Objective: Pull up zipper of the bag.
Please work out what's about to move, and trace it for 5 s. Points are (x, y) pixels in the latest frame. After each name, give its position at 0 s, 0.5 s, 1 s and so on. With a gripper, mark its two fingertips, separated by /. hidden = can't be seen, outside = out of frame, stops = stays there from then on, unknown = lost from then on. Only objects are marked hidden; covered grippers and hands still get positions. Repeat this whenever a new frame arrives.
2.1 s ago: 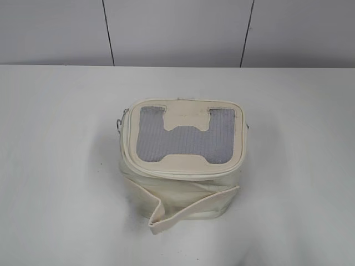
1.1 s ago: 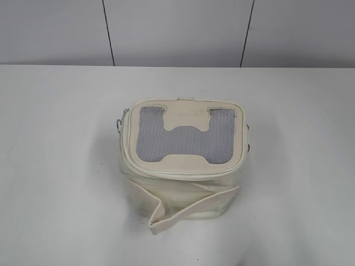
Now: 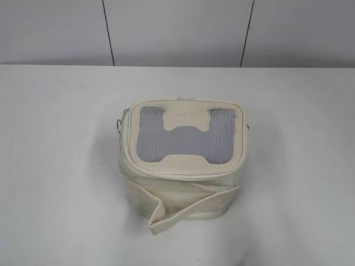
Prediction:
metal ring zipper pull: (120, 122) (120, 122) (120, 122) (120, 122) (120, 122) (119, 122) (117, 121) (115, 120) stops
robot's left gripper: outside outside (13, 82)/(27, 78) (59, 95)/(71, 92) (90, 114)/(101, 116) (89, 112)/(100, 115) (89, 112)/(100, 114) (96, 112)/(108, 116) (92, 96)/(107, 102) (93, 125)/(105, 134) (106, 122)/(118, 131)
robot's right gripper: outside outside (334, 50)/outside (226, 45)/(241, 29) (159, 91)/(168, 78) (148, 102)/(157, 88) (149, 111)/(155, 102) (152, 110)/(153, 108) stops

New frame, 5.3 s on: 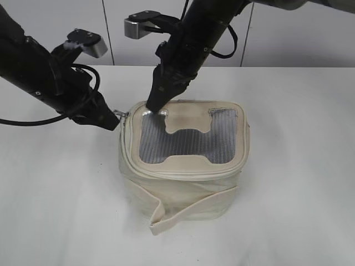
metal ring zipper pull: (115, 118) (114, 134) (113, 149) (123, 178) (175, 186) (188, 188) (192, 190) (194, 192) stops
robot's left gripper: (113, 123)/(115, 125) (108, 141)/(108, 141) (101, 158)/(101, 158) (110, 196)/(110, 196) (169, 206)/(169, 206) (216, 197)/(216, 197) (194, 212)/(202, 226) (130, 112)/(147, 134) (116, 62)/(135, 74) (178, 54)/(193, 63) (208, 85)/(220, 91)
robot's right gripper: (152, 110)/(153, 108) (154, 107)/(156, 105) (156, 106)/(157, 104) (156, 105)/(157, 104) (156, 105)/(157, 104) (155, 106)/(157, 104) (153, 106)/(159, 101) (157, 93)/(172, 83) (204, 55)/(223, 49) (256, 70)/(277, 67) (284, 112)/(306, 109)

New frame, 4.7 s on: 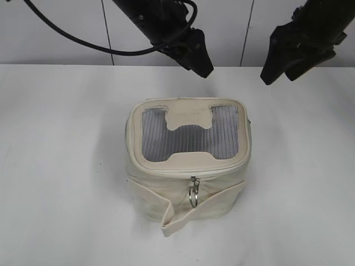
metal ring zipper pull: (250, 131) (250, 131) hidden hidden hidden hidden hidden (251, 133) (255, 143) hidden hidden
robot's left gripper: (197, 67)/(211, 74) (211, 94)/(224, 100) (224, 108)/(235, 113) (224, 111)/(227, 113) (219, 106)/(222, 108) stops
robot's right gripper: (268, 83)/(290, 80) (292, 130)/(315, 126) (289, 146)/(314, 144) (284, 140)/(308, 138) (263, 144)/(280, 138) (245, 142)/(259, 134) (239, 137)/(241, 135) (258, 142)/(258, 142) (266, 153)/(266, 153) (266, 163)/(266, 163) (255, 151)/(264, 148)

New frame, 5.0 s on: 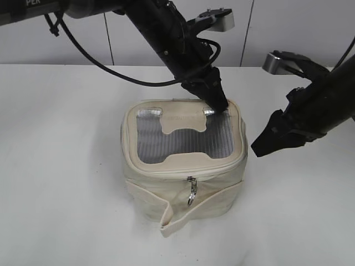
cream fabric bag with mesh lid: (184, 160) (184, 160) (183, 159) (183, 159) (184, 159) (185, 160) (181, 160) (173, 159) (166, 158) stops
metal ring zipper pull: (192, 191) (193, 191) (193, 190) (194, 190) (193, 192) (192, 194) (185, 194) (165, 188) (149, 181) (149, 182) (153, 184)
metal ring zipper pull: hidden hidden hidden (246, 126) (251, 136) (257, 148) (238, 178) (190, 188) (165, 184) hidden hidden
robot's left gripper: (219, 106)/(221, 107) (219, 106)/(222, 107) (219, 106)/(221, 107) (218, 105)/(220, 106) (219, 106)/(221, 107) (220, 107)/(222, 108) (220, 107)/(222, 109) (217, 113)/(219, 115) (215, 113)/(217, 115) (213, 112)/(215, 114) (211, 92)/(218, 97)
robot's right gripper: (255, 151)/(264, 148) (246, 142)/(262, 133) (230, 140)/(240, 134) (240, 138)/(240, 138) (254, 146)/(254, 146) (260, 156)/(260, 156) (250, 200)/(250, 200) (177, 203)/(177, 203) (157, 197)/(157, 196) (149, 205)/(154, 199) (204, 190)/(223, 166)

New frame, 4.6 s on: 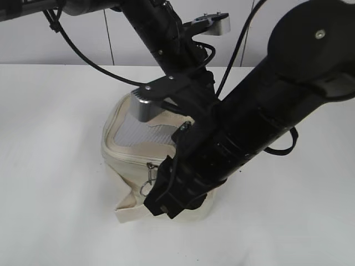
metal ring zipper pull: (149, 182) (155, 185) (159, 187) stops
robot's left gripper: (213, 111)/(215, 112) (208, 85)/(217, 91) (196, 56)/(206, 64) outside/(148, 3) outside outside outside stops
robot's right gripper: (148, 209)/(158, 196) (216, 181)/(236, 158) (244, 168)/(270, 149) (291, 140)/(320, 130) (349, 126)/outside outside outside outside stops

